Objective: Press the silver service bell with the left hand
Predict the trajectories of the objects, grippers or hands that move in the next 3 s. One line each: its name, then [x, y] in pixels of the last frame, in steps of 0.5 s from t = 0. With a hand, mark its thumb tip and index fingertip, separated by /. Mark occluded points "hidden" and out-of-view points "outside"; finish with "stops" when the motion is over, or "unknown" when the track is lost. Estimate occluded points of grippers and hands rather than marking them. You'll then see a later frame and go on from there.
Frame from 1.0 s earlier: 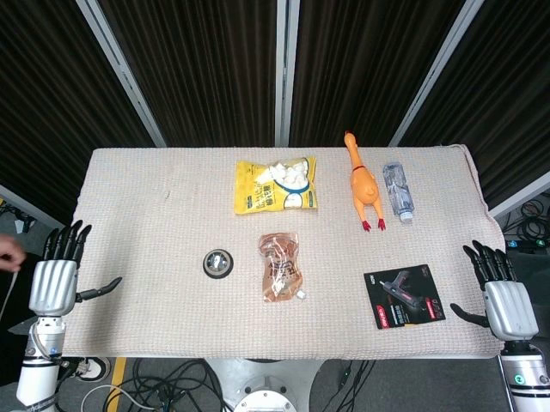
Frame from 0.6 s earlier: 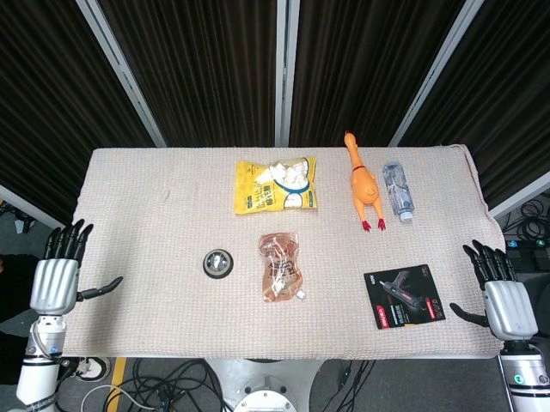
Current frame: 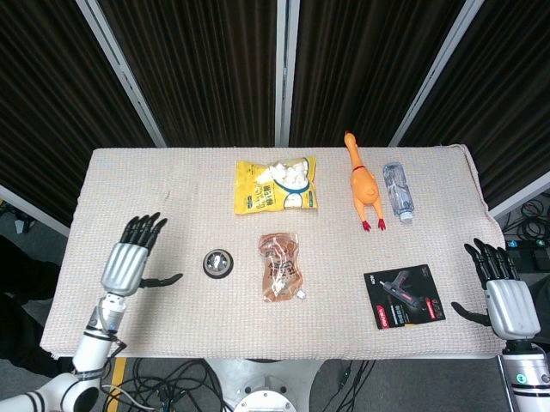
left robot hand: [181, 276]/[166, 221] [244, 283]/[239, 232] [247, 277]/[239, 229] [251, 285]/[244, 238] [252, 286]/[246, 238] [249, 288]/[243, 242] [246, 289]/[240, 244]

